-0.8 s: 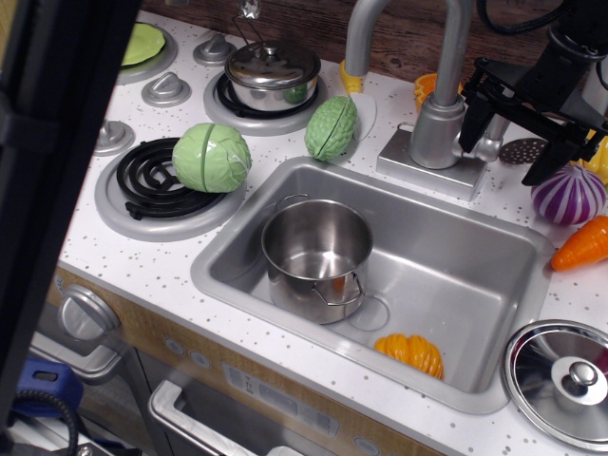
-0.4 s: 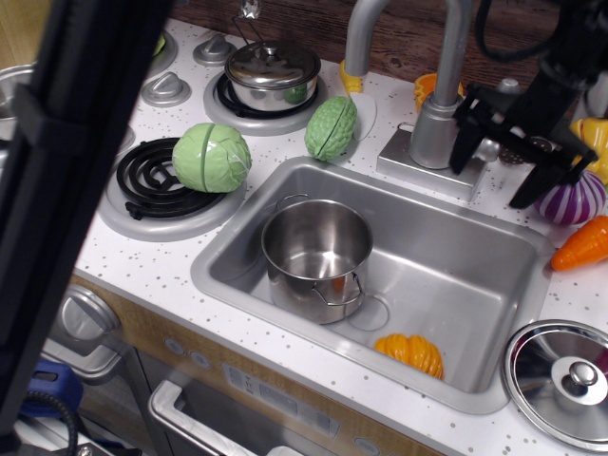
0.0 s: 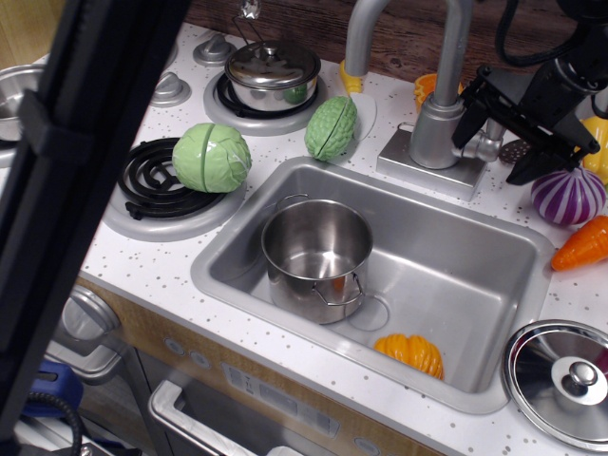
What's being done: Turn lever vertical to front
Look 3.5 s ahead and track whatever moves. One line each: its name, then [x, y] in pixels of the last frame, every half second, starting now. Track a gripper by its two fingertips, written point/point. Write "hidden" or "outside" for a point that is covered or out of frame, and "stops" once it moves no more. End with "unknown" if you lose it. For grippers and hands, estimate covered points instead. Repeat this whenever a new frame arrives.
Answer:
gray faucet lever: [498, 122] [498, 122] [498, 122] [497, 124] [496, 129] [494, 135] [485, 157] [481, 172]
black robot gripper: [457, 145]/[511, 182] [468, 116]/[523, 152] [472, 105]/[516, 134] [475, 110]/[511, 130] [471, 125]/[508, 142] [468, 137]/[505, 153] [456, 178]/[491, 192] [448, 205]/[483, 218]

